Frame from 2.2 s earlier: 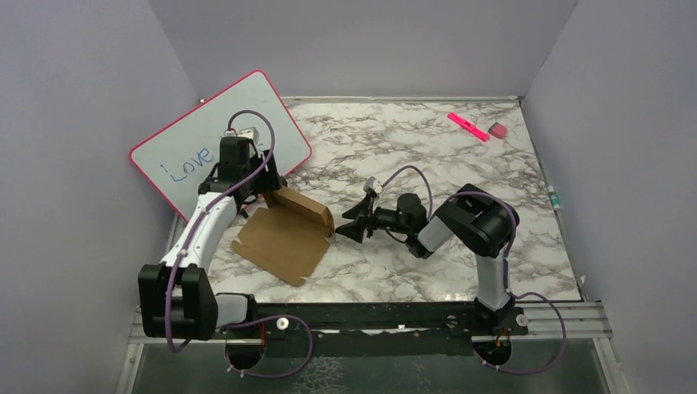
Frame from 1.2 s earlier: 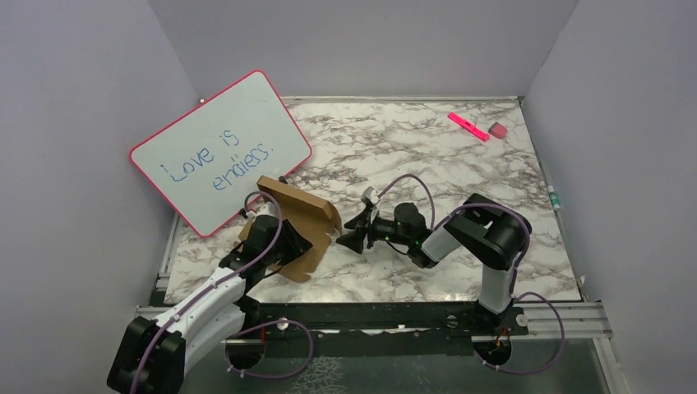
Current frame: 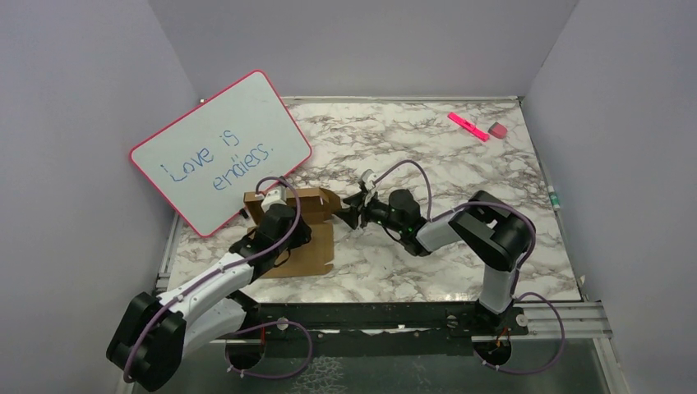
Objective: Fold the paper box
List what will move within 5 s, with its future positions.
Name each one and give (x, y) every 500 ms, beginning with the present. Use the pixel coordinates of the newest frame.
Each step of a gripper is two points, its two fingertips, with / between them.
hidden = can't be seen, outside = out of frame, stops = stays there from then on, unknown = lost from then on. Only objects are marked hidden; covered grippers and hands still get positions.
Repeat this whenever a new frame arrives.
brown cardboard box: (292, 231) (304, 227) (323, 221) (325, 220) (327, 218) (332, 218) (336, 222) (340, 229) stops
robot's left gripper: (298, 232)/(310, 228) (315, 236)/(327, 234) (332, 220)/(346, 220) (323, 223)/(338, 224) (329, 217)/(342, 217) (334, 218)/(347, 216) (339, 220)/(352, 219) (344, 216)/(362, 217) (336, 186)/(356, 188) (318, 179)/(338, 178) (330, 178)/(346, 177)
robot's right gripper: (334, 211)/(341, 201) (344, 203)/(344, 203) (366, 191)/(366, 191) (366, 193)/(366, 193) (367, 198)/(367, 198) (362, 201)/(362, 201) (362, 200)/(363, 200) (361, 200)/(362, 200) (357, 201)/(358, 200) (355, 202)/(356, 202) (355, 206)/(356, 205)

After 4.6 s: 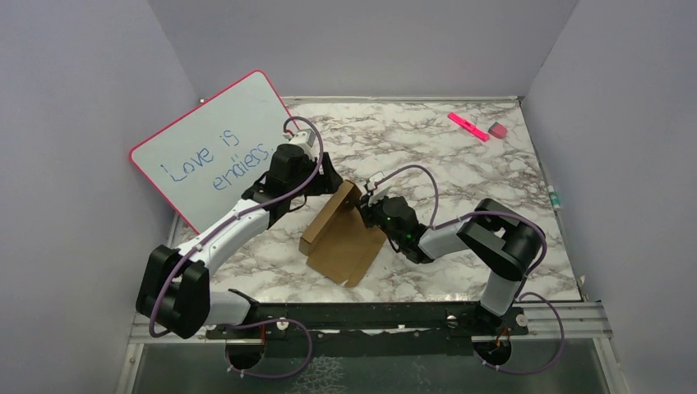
brown cardboard box: (343, 234) (337, 234) (336, 233) (338, 232) (337, 232) (329, 234) (324, 239) (318, 245) (315, 245) (313, 231) (310, 219)
robot's left gripper: (322, 180)/(341, 179) (330, 180)/(345, 179) (327, 181)/(342, 180) (320, 174)/(335, 173) (324, 178)/(334, 177) (327, 179)/(334, 178) (325, 180)/(331, 180) (324, 184)/(330, 183) (317, 189)/(325, 188) (280, 182)/(308, 175) (244, 180)/(275, 167)
robot's right gripper: (355, 203)/(355, 202) (355, 207)/(356, 206) (354, 209)/(360, 203) (355, 181)/(363, 166) (349, 187)/(351, 179) (355, 189)/(355, 189) (350, 195)/(350, 195) (347, 201)/(347, 201) (346, 208)/(346, 208) (360, 197)/(360, 197) (362, 195)/(362, 195)

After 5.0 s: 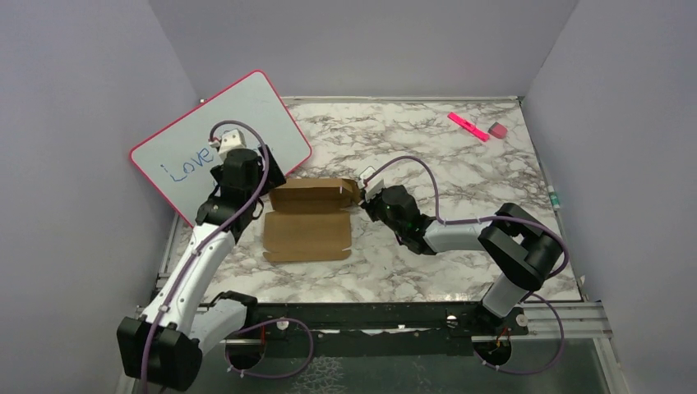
brown cardboard box: (310, 219) (312, 222) (319, 222) (330, 219) (332, 217) (332, 217) (333, 216) (335, 215) (339, 215) (343, 217) (346, 218)
robot's left gripper: (245, 182)/(276, 169) (255, 186)/(272, 177) (273, 195)/(284, 188) (281, 198)/(290, 191) (273, 195)/(287, 187) (268, 193)/(285, 185) (271, 198)/(287, 190) (281, 200)/(295, 193) (293, 203)/(307, 196) (291, 204)/(309, 197) (279, 190)/(303, 184)
robot's right gripper: (362, 195)/(362, 195) (360, 195)/(360, 195) (353, 190)/(353, 190) (350, 196)/(350, 196) (355, 201)/(360, 197) (369, 183)/(379, 173) (361, 173)/(364, 169) (360, 175)/(360, 175) (359, 178)/(359, 178) (361, 183)/(361, 183) (361, 183)/(361, 183)

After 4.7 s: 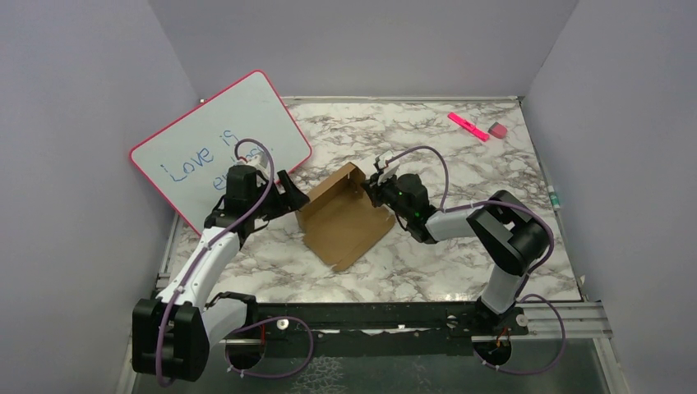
robot's left gripper: (287, 205)/(308, 197) (285, 179)/(308, 173) (323, 172)/(341, 168) (336, 167)/(350, 164) (338, 166)/(352, 162) (343, 166)/(356, 162) (345, 164)/(355, 162) (346, 165)/(356, 162) (348, 167)/(358, 165) stops
robot's right gripper: (361, 183)/(361, 183) (361, 183)/(361, 183) (361, 183)/(361, 183) (361, 183)/(361, 183) (360, 184)/(360, 184) (360, 184)/(360, 183) (366, 189)/(372, 183) (373, 186)/(382, 177) (358, 186)/(365, 174) (353, 187)/(359, 177) (350, 183)/(355, 175)

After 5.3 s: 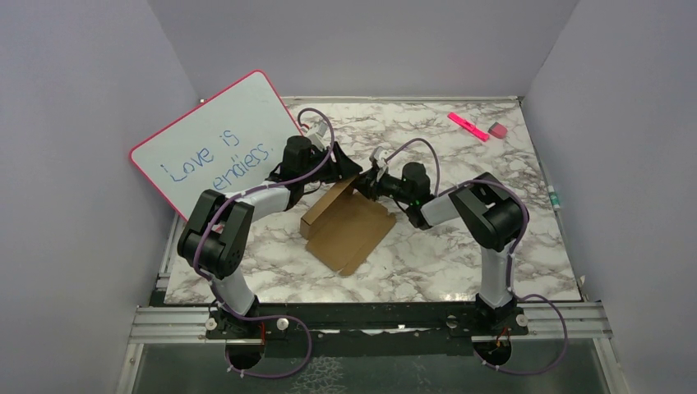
brown cardboard box: (346, 225) (353, 227) (357, 225) (360, 222) (360, 222) (360, 222) (360, 222) (357, 218) (347, 215) (332, 211) (337, 218)
robot's left gripper: (351, 171)/(362, 168) (352, 175)/(364, 171) (351, 179)/(362, 175) (346, 184)/(361, 181) (326, 174)/(347, 176) (337, 193)/(362, 202) (334, 187)/(353, 197) (337, 186)/(343, 190) (323, 184)/(324, 184) (300, 196)/(300, 196) (317, 214)/(317, 214)
robot's right gripper: (350, 181)/(352, 178) (357, 180)/(358, 179) (361, 177)/(362, 177) (359, 179)/(366, 175) (372, 185)/(396, 176) (399, 196)/(427, 188) (405, 199)/(435, 194) (409, 197)/(438, 193) (407, 191)/(437, 185) (393, 194)/(421, 183) (374, 180)/(403, 172)

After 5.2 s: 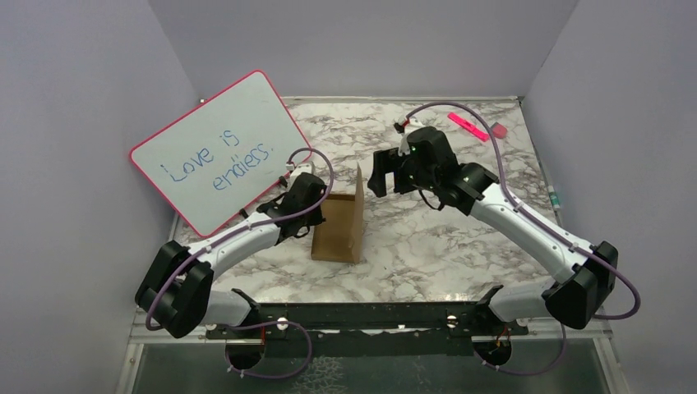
brown cardboard box: (339, 221) (339, 221) (339, 221) (346, 221) (349, 212) (348, 208) (347, 204) stops
robot's left gripper: (316, 213)/(319, 213) (296, 197)/(312, 195) (268, 175)/(298, 173) (237, 180)/(273, 178) (237, 178)/(273, 175) (248, 178)/(282, 179) (270, 175)/(299, 180) (283, 172)/(310, 182) (294, 171)/(312, 182) (300, 174)/(307, 182) (304, 179)/(307, 182)
robot's right gripper: (370, 184)/(398, 176) (343, 199)/(371, 189) (351, 201)/(362, 197) (351, 187)/(352, 186) (336, 172)/(336, 172) (338, 190)/(342, 172) (384, 184)/(396, 163) (387, 178)/(395, 162) (385, 175)/(389, 167) (384, 174)/(386, 169) (384, 176)/(385, 174)

